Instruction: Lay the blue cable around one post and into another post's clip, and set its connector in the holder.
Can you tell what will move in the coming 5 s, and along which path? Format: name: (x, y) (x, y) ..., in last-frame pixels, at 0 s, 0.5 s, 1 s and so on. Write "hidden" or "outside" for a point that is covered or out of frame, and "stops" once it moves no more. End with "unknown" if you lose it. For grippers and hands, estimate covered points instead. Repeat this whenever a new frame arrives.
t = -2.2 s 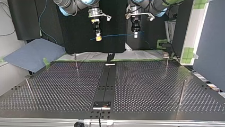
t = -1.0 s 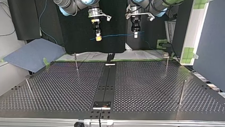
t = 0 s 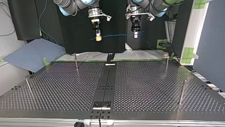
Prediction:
blue cable: (120, 35) (120, 35) (120, 35) (120, 35) (120, 34) (121, 34) (121, 35) (122, 35) (124, 39) (127, 43) (129, 48)
robot's left gripper: (135, 37) (135, 37) (135, 37) (135, 37) (136, 35) (136, 34) (136, 34) (137, 36) (136, 39) (134, 44) (149, 49)
robot's right gripper: (99, 38) (99, 38) (99, 38) (99, 38) (99, 38) (101, 38) (104, 36) (104, 38) (99, 43) (98, 46) (100, 51)

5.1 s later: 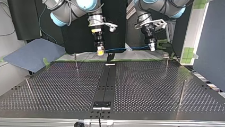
blue cable: (129, 48) (136, 54) (142, 61) (151, 67) (158, 73) (162, 80) (162, 82) (160, 85) (157, 87) (154, 89) (151, 90)
robot's left gripper: (152, 50) (165, 56) (177, 66) (202, 76) (211, 88) (221, 94) (216, 96) (210, 92) (203, 91) (196, 91) (191, 90)
robot's right gripper: (101, 52) (106, 57) (108, 64) (111, 69) (117, 73) (118, 80) (120, 84) (119, 85) (115, 89) (108, 91) (102, 90)

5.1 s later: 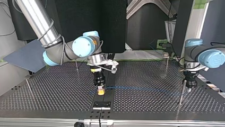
blue cable: (150, 89) (150, 89) (151, 88) (151, 85) (149, 85) (146, 83) (142, 82) (139, 81) (136, 76) (135, 72) (134, 68)
robot's left gripper: (189, 91) (187, 90) (183, 88) (181, 90) (184, 88) (186, 87) (186, 87) (188, 88) (182, 85) stops
robot's right gripper: (102, 90) (102, 87) (101, 83) (101, 77) (95, 73) (86, 69) (77, 64) (66, 59) (56, 53) (58, 42) (57, 34)

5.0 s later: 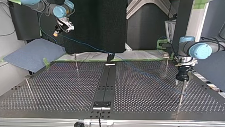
blue cable: (134, 68) (133, 71) (134, 71) (134, 72) (135, 72) (136, 72) (137, 72) (138, 70) (141, 68) (143, 67) (144, 67)
robot's left gripper: (182, 85) (181, 85) (181, 85) (180, 85) (180, 85) (180, 85) (180, 85) (182, 84) (180, 80) (183, 78) (178, 75)
robot's right gripper: (57, 34) (50, 40) (54, 46) (55, 51) (59, 51) (60, 51) (63, 51) (67, 51) (71, 50) (75, 49) (76, 49)

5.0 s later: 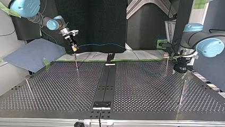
robot's left gripper: (178, 75) (185, 73) (195, 77) (200, 81) (189, 75) (190, 77) (191, 79) (191, 76) (191, 74) (190, 73) (188, 77)

